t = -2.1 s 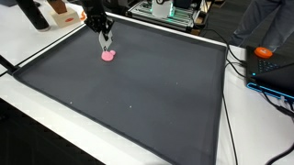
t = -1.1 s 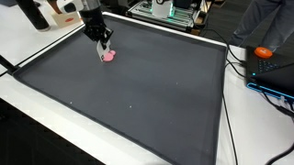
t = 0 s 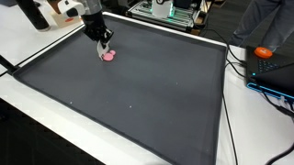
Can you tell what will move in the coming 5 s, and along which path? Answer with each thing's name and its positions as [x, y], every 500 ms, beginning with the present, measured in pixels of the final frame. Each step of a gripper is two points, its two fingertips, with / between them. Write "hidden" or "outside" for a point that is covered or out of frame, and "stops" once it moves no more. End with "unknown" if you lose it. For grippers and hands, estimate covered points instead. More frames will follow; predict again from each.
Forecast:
white dough scraper: [103, 49] [103, 46] [105, 46] [103, 51] [101, 55] [101, 62] [100, 64] [98, 50] [101, 45] [101, 45] [105, 48]
gripper: [103, 48]/[104, 48] [103, 45]/[104, 45] [105, 46]/[106, 46] [102, 50]/[103, 50] [102, 54]/[103, 54] [102, 62]/[103, 62] [100, 64]/[101, 64] [97, 52]/[98, 52] [101, 45]/[102, 46] [101, 46]/[102, 46] [105, 48]/[106, 48]

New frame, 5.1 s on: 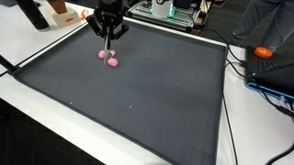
white dough scraper: [107, 48] [119, 48] [124, 51] [126, 52] [126, 54] [124, 57] [118, 57] [106, 55] [95, 51] [84, 48] [81, 42]
gripper: [107, 48]/[108, 49] [118, 48]/[119, 48] [122, 50]/[123, 50] [125, 51]/[125, 51] [124, 53]/[125, 53] [122, 55]/[123, 55] [118, 57]/[119, 57] [106, 55]/[107, 55] [94, 53]/[95, 53] [81, 50]/[81, 51] [79, 44]/[80, 44]

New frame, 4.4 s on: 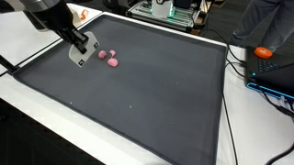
white dough scraper: [84, 49] [82, 43] [82, 38] [84, 37] [85, 36] [86, 36] [90, 38] [98, 41] [109, 43] [118, 45] [121, 43]
gripper: [82, 51]/[83, 52] [79, 45]/[80, 45] [81, 41]/[81, 41] [84, 37]/[84, 37] [86, 36]/[87, 36] [86, 36]/[87, 36] [88, 38]/[89, 38] [98, 41]/[98, 41] [109, 42]/[110, 42] [118, 45]/[119, 45] [121, 43]/[122, 43]

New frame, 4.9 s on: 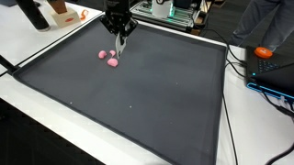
white dough scraper: [121, 45] [120, 37] [119, 29] [118, 25] [117, 40] [116, 49] [115, 51] [113, 55] [112, 59] [111, 62] [110, 64]
gripper: [121, 44]/[121, 44] [121, 36]/[122, 36] [117, 23]/[118, 23] [117, 23]/[118, 23] [116, 39]/[117, 39] [117, 50]/[118, 50] [114, 52]/[115, 52] [113, 54]/[114, 54] [112, 58]/[113, 58] [111, 61]/[112, 61] [111, 64]/[112, 64]

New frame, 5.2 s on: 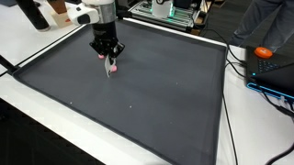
white dough scraper: [110, 65] [109, 62] [110, 57] [112, 52] [113, 52] [112, 56] [111, 58] [109, 59] [107, 59] [104, 48] [113, 42]
gripper: [110, 64]/[111, 64] [110, 61]/[111, 62] [110, 58]/[111, 58] [112, 51]/[112, 52] [114, 51]/[115, 51] [113, 56]/[114, 56] [113, 59]/[114, 59] [111, 64]/[112, 64] [106, 59]/[107, 59] [103, 48]/[104, 48] [113, 38]/[114, 39]

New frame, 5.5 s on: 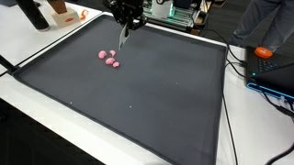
white dough scraper: [124, 35] [128, 40] [129, 47] [129, 53] [123, 55] [117, 55] [111, 50] [101, 46] [92, 42] [84, 39] [80, 39]
gripper: [124, 35]/[125, 36] [129, 41]/[130, 41] [131, 49]/[132, 50] [128, 54]/[129, 54] [123, 55]/[124, 56] [117, 55]/[118, 55] [109, 52]/[110, 53] [98, 48]/[99, 49] [88, 44]/[88, 44] [80, 40]/[80, 41] [78, 42]/[78, 43]

